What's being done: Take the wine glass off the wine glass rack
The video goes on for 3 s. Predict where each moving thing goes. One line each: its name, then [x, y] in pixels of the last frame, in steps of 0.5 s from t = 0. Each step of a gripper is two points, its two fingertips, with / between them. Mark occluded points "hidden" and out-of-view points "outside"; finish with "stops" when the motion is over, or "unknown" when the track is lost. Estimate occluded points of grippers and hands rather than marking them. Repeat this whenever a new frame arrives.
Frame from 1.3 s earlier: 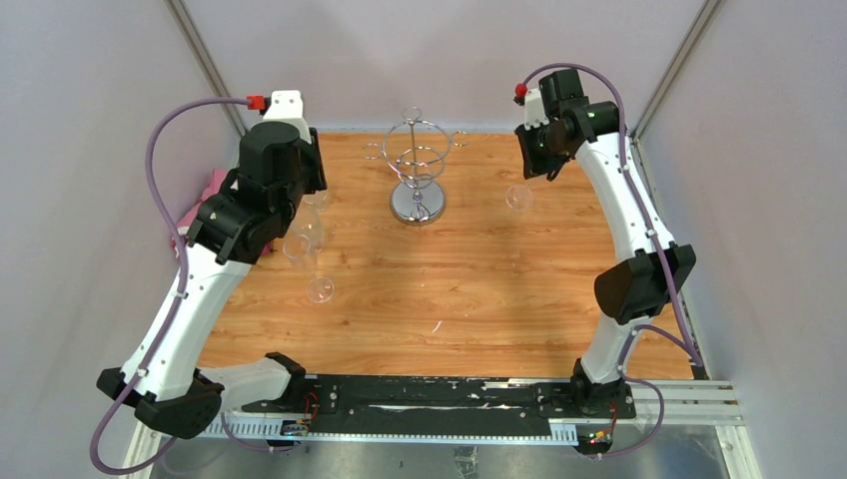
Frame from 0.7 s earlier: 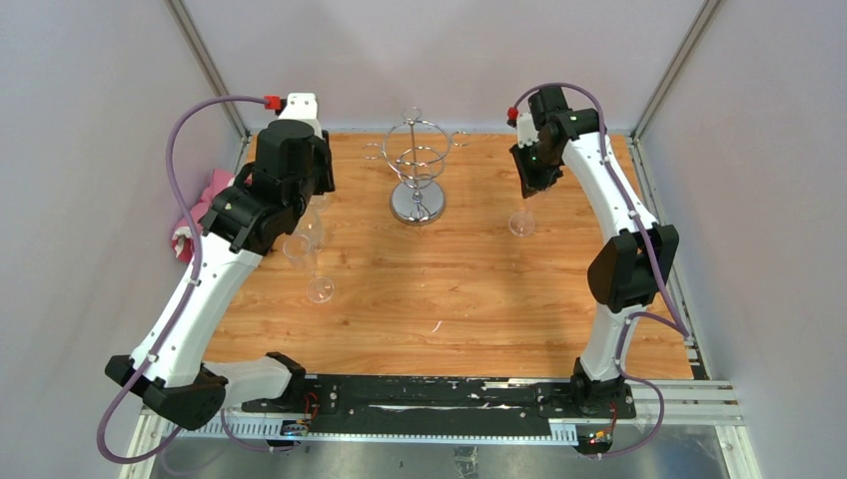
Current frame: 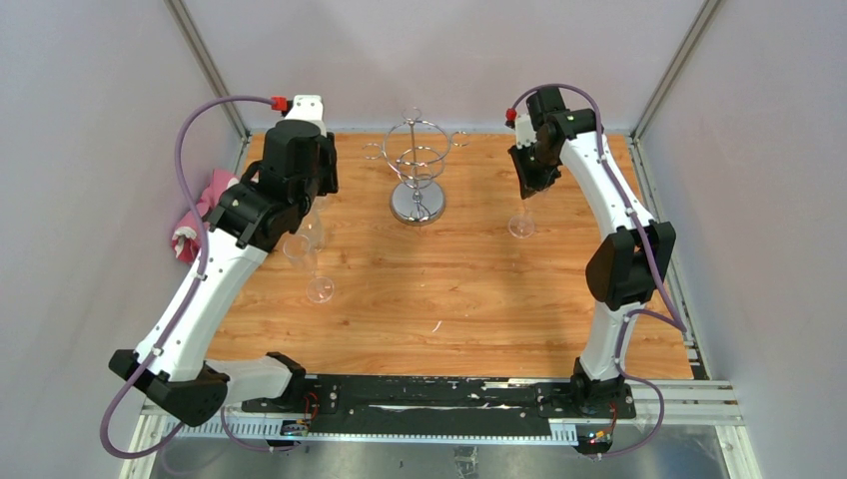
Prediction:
robot's left gripper: [312, 166]/[331, 166] [316, 167]/[335, 168] [317, 167]/[337, 168] [316, 171]/[340, 172] [294, 187]/[318, 190] [287, 199]/[310, 199] [286, 198]/[308, 198]
robot's right gripper: [524, 197]/[528, 195] [521, 189]/[535, 185] [525, 173]/[549, 165] [544, 164]/[585, 156] [551, 188]/[593, 187] [571, 189]/[613, 194] [576, 188]/[620, 195]

